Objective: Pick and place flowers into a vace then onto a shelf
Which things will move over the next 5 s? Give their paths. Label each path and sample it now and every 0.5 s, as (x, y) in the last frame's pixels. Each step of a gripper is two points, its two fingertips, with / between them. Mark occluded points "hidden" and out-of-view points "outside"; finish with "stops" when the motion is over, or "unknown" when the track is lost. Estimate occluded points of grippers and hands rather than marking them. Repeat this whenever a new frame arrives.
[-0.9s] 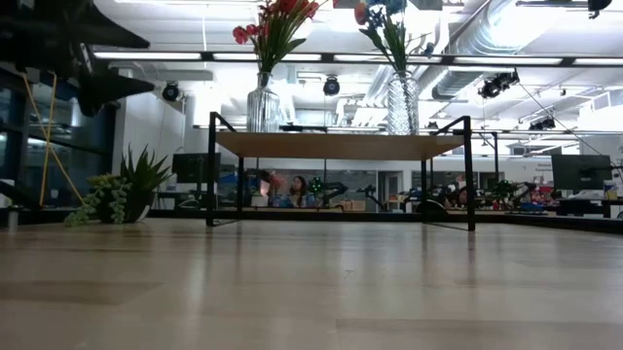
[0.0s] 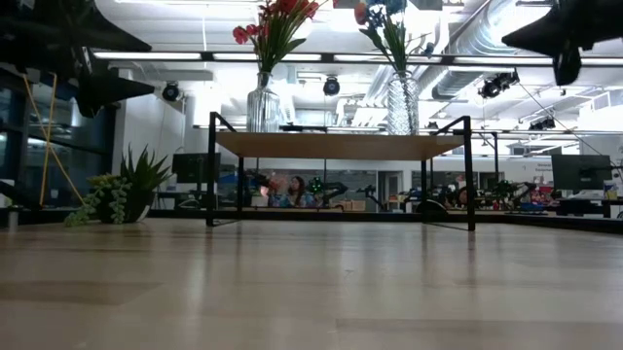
robot's left gripper: (154, 90)/(150, 47) (155, 89)/(152, 48) (154, 91)/(152, 52) (153, 118)/(154, 87) (157, 118)/(158, 88) (163, 104)/(155, 79) (164, 118)/(156, 95) (165, 114)/(155, 88) stops
robot's right gripper: (497, 54)/(497, 54) (502, 76)/(502, 76) (473, 115)/(473, 115) (474, 122)/(474, 122) stops

